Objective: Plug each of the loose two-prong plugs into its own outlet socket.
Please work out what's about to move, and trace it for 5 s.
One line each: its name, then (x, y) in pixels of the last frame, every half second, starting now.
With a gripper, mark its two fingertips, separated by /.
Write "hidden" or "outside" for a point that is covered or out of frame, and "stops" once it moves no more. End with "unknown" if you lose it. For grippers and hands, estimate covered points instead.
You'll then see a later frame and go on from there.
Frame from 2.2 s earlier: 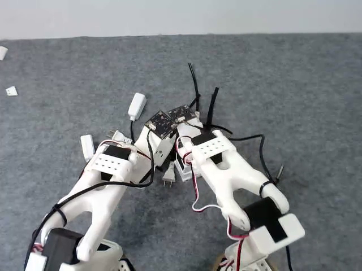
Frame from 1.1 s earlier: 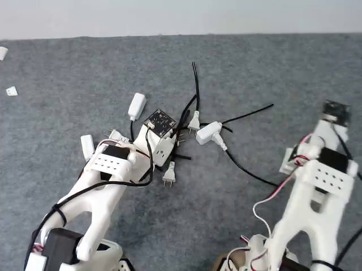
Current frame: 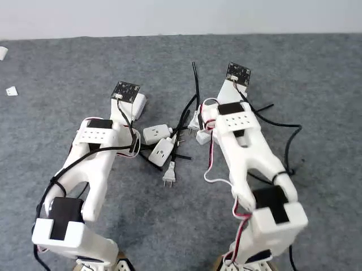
white outlet socket with black cord: (209, 133) hidden hidden hidden hidden (345, 184) stops
white outlet socket with black cord: (161, 152) (161, 152) (161, 152) (161, 152) (161, 152) (163, 153) (174, 158) (187, 163) (205, 165) stops
white two-prong plug with black cord: (169, 174) (169, 174) (169, 174) (169, 174) (169, 174) (171, 174) (181, 177) (195, 179) (218, 177) (220, 177) (221, 176)
white two-prong plug with black cord: (195, 123) (195, 123) (195, 123) (195, 123) (195, 123) (195, 123) (197, 123) (198, 124) (204, 123) hidden hidden
left gripper: (117, 142)/(127, 145) (117, 142)/(127, 145) (117, 142)/(127, 145) (118, 143)/(128, 146) (123, 149)/(132, 153) (131, 155)/(140, 159) (154, 157)/(162, 161) (176, 159)/(182, 164) (191, 160)/(199, 167) (190, 154)/(201, 162) (190, 154)/(205, 162)
right gripper: (209, 136)/(223, 141) (255, 151)/(267, 157) (300, 165)/(312, 174) (332, 175)/(344, 185) (309, 168)/(325, 177) (287, 162)/(306, 169) (268, 162)/(288, 167) (252, 163)/(273, 165) stops

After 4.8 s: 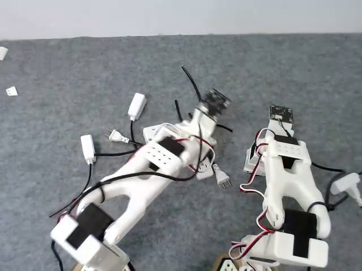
white outlet socket with black cord: (204, 165) (204, 165) (202, 166) (201, 167) (198, 167) (192, 167) (174, 164) (161, 164) (147, 165) (140, 169) (159, 188)
white outlet socket with black cord: (137, 107) (137, 107) (137, 107) (137, 107) (137, 107) (137, 107) (137, 106) (138, 103) (139, 100) stops
white outlet socket with black cord: (157, 134) (157, 134) (157, 134) (157, 134) (157, 134) (157, 134) hidden hidden hidden (148, 127) (148, 127)
left gripper: (189, 151)/(203, 159) (190, 159)/(208, 167) (191, 162)/(210, 168) (192, 164)/(210, 168) (190, 166)/(207, 169) (184, 165)/(200, 169) (166, 160)/(183, 165) (153, 161)/(169, 165) (139, 161)/(156, 165) (132, 165)/(149, 169) (150, 182)/(168, 188)

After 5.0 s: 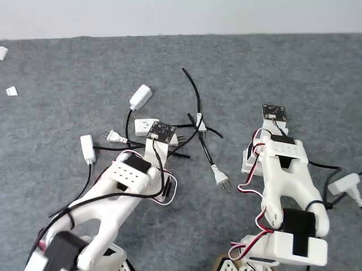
white outlet socket with black cord: (159, 188) (159, 188) hidden hidden (148, 183) (148, 182) (146, 177) (147, 173) (157, 171) (167, 173) (171, 174)
left gripper: (150, 182)/(168, 188) (140, 181)/(161, 188) (141, 184)/(160, 192) (145, 186)/(162, 195) (138, 179)/(157, 189) (134, 177)/(156, 192) (136, 172)/(153, 184) (139, 168)/(154, 178) (148, 170)/(165, 173) (159, 172)/(176, 174) (151, 172)/(175, 173)

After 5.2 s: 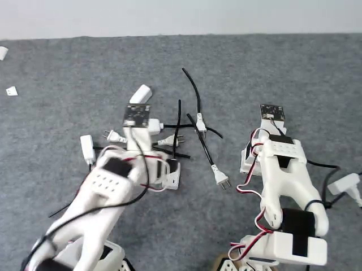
left gripper: (144, 171)/(171, 172) (120, 163)/(149, 163) (110, 160)/(140, 159) (111, 160)/(141, 160) (114, 161)/(143, 162) (115, 152)/(139, 155) (121, 162)/(141, 170) (128, 175)/(146, 186) (110, 181)/(131, 185) (103, 178)/(124, 181) (103, 178)/(124, 181)
right gripper: (248, 162)/(269, 164) (220, 164)/(239, 161) (209, 169)/(226, 163) (212, 174)/(225, 169) (211, 174)/(223, 169) (188, 173)/(200, 165) (176, 178)/(187, 168) (172, 181)/(183, 171) (174, 174)/(186, 168) stops

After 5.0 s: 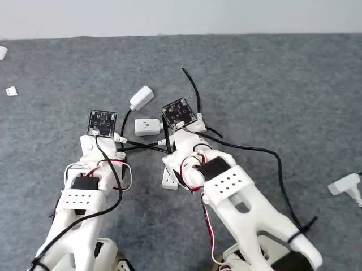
white outlet socket with black cord: (171, 174) (171, 175) (171, 175) hidden hidden hidden (180, 165) (238, 148) hidden hidden hidden
left gripper: (103, 178)/(124, 181) (103, 178)/(124, 181) (102, 178)/(123, 180) (96, 177)/(117, 178) (87, 175)/(109, 173) (82, 174)/(104, 171) (80, 173)/(102, 169) (80, 173)/(102, 169) (84, 173)/(106, 170) (91, 174)/(113, 173) (102, 163)/(124, 164)
right gripper: (172, 176)/(184, 171) (171, 178)/(183, 173) (168, 177)/(180, 171) (163, 178)/(174, 172) (157, 184)/(168, 178) (158, 179)/(169, 172) (176, 165)/(188, 160) (252, 157)/(265, 157) (318, 179)/(330, 186) (287, 176)/(304, 181) (254, 177)/(274, 179)

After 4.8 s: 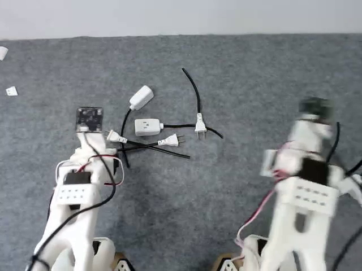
white outlet socket with black cord: (141, 98) (141, 98) (141, 98) (141, 98) (141, 98) (141, 94) (128, 92) (108, 86) (132, 143) (147, 170) (157, 186)
white two-prong plug with black cord: (116, 137) hidden (116, 137) (116, 137) (116, 137) (117, 134) (116, 147) (118, 183) (119, 191) hidden hidden
left gripper: (95, 174)/(117, 175) (112, 146)/(135, 148) (113, 114)/(135, 116) (122, 104)/(141, 111) (128, 98)/(144, 109) (134, 92)/(147, 102) (120, 92)/(134, 99) (99, 88)/(116, 95) (123, 144)/(139, 150) (138, 169)/(154, 178) (148, 184)/(164, 195)
right gripper: (269, 174)/(289, 178) (231, 181)/(251, 180) (230, 176)/(250, 174) (229, 170)/(249, 169) stops

